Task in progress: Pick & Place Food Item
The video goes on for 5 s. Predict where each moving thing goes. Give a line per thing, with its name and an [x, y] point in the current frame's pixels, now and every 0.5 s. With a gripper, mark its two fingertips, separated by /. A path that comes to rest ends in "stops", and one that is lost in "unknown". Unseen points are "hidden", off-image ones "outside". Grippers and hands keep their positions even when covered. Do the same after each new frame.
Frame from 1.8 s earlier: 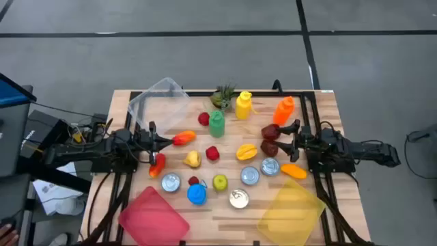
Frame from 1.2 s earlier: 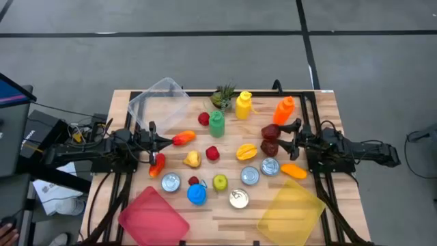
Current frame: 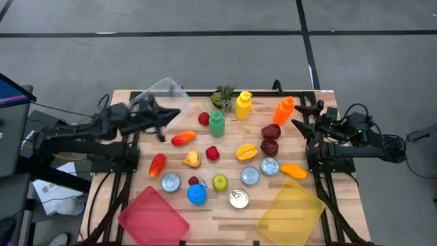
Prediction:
green squeeze bottle: [217, 124] [217, 124] [217, 124] [217, 124] [217, 124] [217, 125] [216, 127] [216, 128] [197, 163] [178, 198] [174, 219]
robot's left gripper: [183, 110]/[183, 110] [207, 104]/[211, 112] [216, 105]/[220, 116] [218, 108]/[222, 117] [218, 110]/[220, 116] [218, 112]/[219, 115] [219, 109]/[220, 111] [205, 117]/[206, 120] [183, 150]/[182, 153] [165, 175]/[163, 178] [167, 200]/[166, 204]

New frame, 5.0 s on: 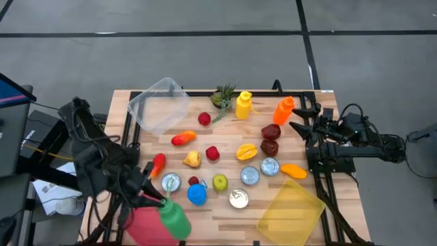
green squeeze bottle: [174, 219] [173, 208] [171, 202] [165, 203] [161, 215] [157, 205] [155, 204] stops
robot's left gripper: [167, 200]/[166, 204] [164, 190]/[163, 193] [160, 185]/[159, 188] [154, 191]/[153, 194] [155, 209]/[154, 212] [151, 200]/[151, 203] [147, 197]/[146, 200] [148, 197]/[147, 202] [148, 194]/[146, 205] [156, 172]/[153, 188] [195, 168]/[193, 180]
robot's right gripper: [289, 123]/[291, 111] [275, 139]/[277, 128] [274, 142]/[274, 139] stops

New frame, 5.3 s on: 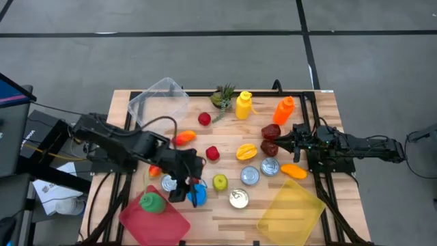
blue squeeze bottle: [197, 194] [197, 194] [197, 194] [199, 194] [204, 195] [207, 198] [187, 215] [149, 233] [131, 232] [133, 223] [134, 220]
robot's left gripper: [200, 181]/[197, 193] [200, 185]/[197, 197] [197, 188]/[193, 200] [196, 190]/[194, 196] [199, 192]/[198, 195] [197, 185]/[197, 188] [170, 190]/[167, 193] [134, 223]/[132, 225] [122, 218]/[120, 222] stops

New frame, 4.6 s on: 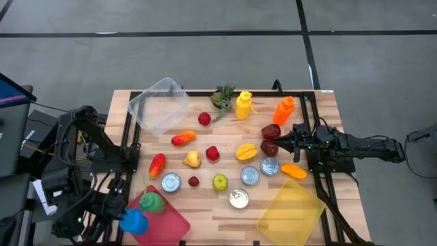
robot's left gripper: [125, 216]/[123, 219] [124, 217]/[122, 220] [125, 216]/[124, 220] [128, 214]/[127, 218] [129, 214]/[127, 218] [129, 214]/[128, 218] [130, 208]/[127, 218] [150, 186]/[147, 197] [193, 93]/[197, 104] [205, 93]/[208, 102] [188, 89]/[190, 98]

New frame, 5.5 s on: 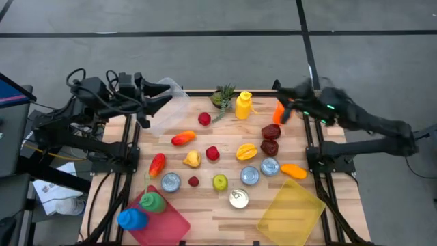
yellow squeeze bottle: [244, 105] [244, 105] [244, 105] [244, 105] [244, 105] [242, 105] [235, 109] [219, 134] [209, 150] stops
robot's left gripper: [171, 87]/[173, 96] [168, 86]/[169, 96] [168, 86]/[170, 95] [167, 83]/[169, 92] [166, 82]/[169, 91] [166, 82]/[169, 91] [180, 89]/[183, 98] [207, 121]/[208, 132] [207, 136]/[205, 148] stops
robot's right gripper: [270, 93]/[273, 89] [249, 101]/[256, 88] [246, 100]/[252, 87] [241, 102]/[246, 90] [241, 101]/[244, 92] [241, 100]/[244, 93] [235, 105]/[236, 96] [215, 139]/[214, 129] [205, 146]/[203, 135] stops

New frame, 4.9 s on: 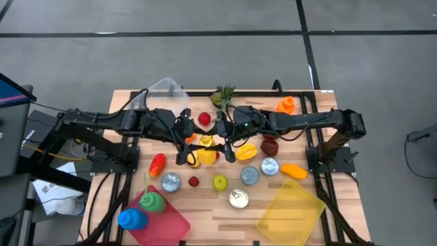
yellow squeeze bottle: [208, 150] [208, 150] [207, 151] [200, 161] [188, 183] [164, 235] [152, 237] [153, 235] [152, 237] stops
robot's left gripper: [208, 135]/[208, 147] [211, 137]/[210, 147] [211, 140]/[211, 144] [208, 139]/[208, 143] [184, 171]/[182, 175] [167, 229]/[164, 233] [156, 237]/[154, 241] [153, 238]/[151, 242] [154, 241]/[152, 245] stops
robot's right gripper: [205, 149]/[203, 137] [205, 149]/[204, 138] [206, 149]/[204, 138] [209, 149]/[207, 133] [240, 141]/[237, 122] [242, 137]/[241, 119] [239, 145]/[238, 128] [238, 141]/[238, 124] [237, 139]/[237, 122] stops

